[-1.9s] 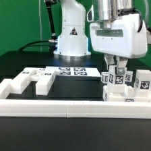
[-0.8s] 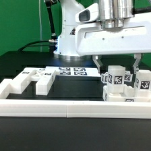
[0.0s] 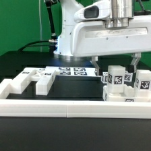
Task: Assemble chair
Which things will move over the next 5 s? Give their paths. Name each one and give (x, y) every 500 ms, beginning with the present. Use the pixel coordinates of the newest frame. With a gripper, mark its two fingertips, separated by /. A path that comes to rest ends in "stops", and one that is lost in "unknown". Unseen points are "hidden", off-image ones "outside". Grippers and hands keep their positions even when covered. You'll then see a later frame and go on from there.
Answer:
gripper: (102, 75)/(129, 72) (109, 75)/(121, 74) (108, 75)/(121, 74) (106, 75)/(117, 75) (107, 74)/(115, 75) (108, 74)/(114, 75) (106, 74)/(126, 75) (102, 75)/(129, 74) (103, 74)/(132, 73) (109, 74)/(125, 73) (110, 74)/(123, 74)

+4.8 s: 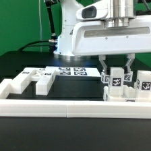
gripper: (111, 74)/(123, 74) (110, 74)/(122, 74) (109, 74)/(119, 74) (112, 73)/(118, 74) (110, 72)/(125, 74) (106, 73)/(132, 73) (102, 75)/(131, 74) (104, 76)/(127, 75) (109, 75)/(122, 75) (110, 75)/(122, 76) (113, 75)/(121, 76)

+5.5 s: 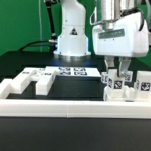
gripper: (113, 74)/(121, 76) (106, 74)/(127, 76) (100, 75)/(127, 76) (101, 76)/(130, 77) (103, 76)/(128, 76) (110, 76)/(122, 76) (110, 76)/(123, 76) (112, 75)/(122, 77) (112, 75)/(121, 76) (104, 74)/(129, 77) (101, 75)/(130, 76)

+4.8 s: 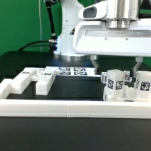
gripper: (102, 74)/(130, 76) (101, 75)/(129, 76) (106, 75)/(125, 76) (109, 75)/(122, 76) (109, 75)/(122, 76) (111, 74)/(120, 76) (110, 74)/(121, 76) (103, 73)/(130, 76) (101, 74)/(130, 75) (100, 74)/(128, 76) (107, 74)/(120, 75)

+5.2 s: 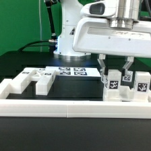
white chair leg: (113, 84) (110, 84) (106, 83) stops
white chair leg: (142, 86) (140, 87) (136, 87) (136, 87) (136, 87) (136, 87) (136, 87) (136, 87) (136, 87) (136, 86) (136, 85)
white chair seat: (125, 97) (124, 97) (121, 96) (121, 96) (121, 96) (121, 96) (121, 96) (121, 96) (121, 96) (120, 96) (119, 95)
gripper: (108, 74)/(120, 75) (105, 74)/(118, 76) (102, 73)/(114, 75) (100, 66)/(124, 69) (99, 64)/(126, 66) (101, 64)/(129, 67) (98, 72)/(124, 75) (96, 80)/(121, 84) (94, 86)/(119, 90) (94, 89)/(116, 94) (99, 90)/(111, 93)

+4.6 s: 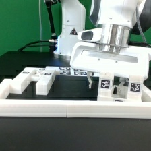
white chair leg: (106, 83) (107, 84) (107, 84) (102, 88) (89, 88) (75, 91) (73, 92) stops
white chair leg: (136, 86) (136, 85) (136, 84) (130, 83) (117, 85) (101, 92) (98, 94) stops
white chair seat: (120, 96) (119, 95) (117, 87) (112, 77) (102, 72) (91, 77) (88, 77) stops
gripper: (94, 89)/(116, 94) (99, 90)/(111, 93) (96, 80)/(108, 82) (92, 70)/(104, 72) (86, 65)/(97, 68) (80, 65)/(102, 71) (71, 67)/(97, 72) (71, 60)/(98, 64) (51, 61)/(79, 64) (47, 63)/(75, 66) (27, 63)/(53, 63)

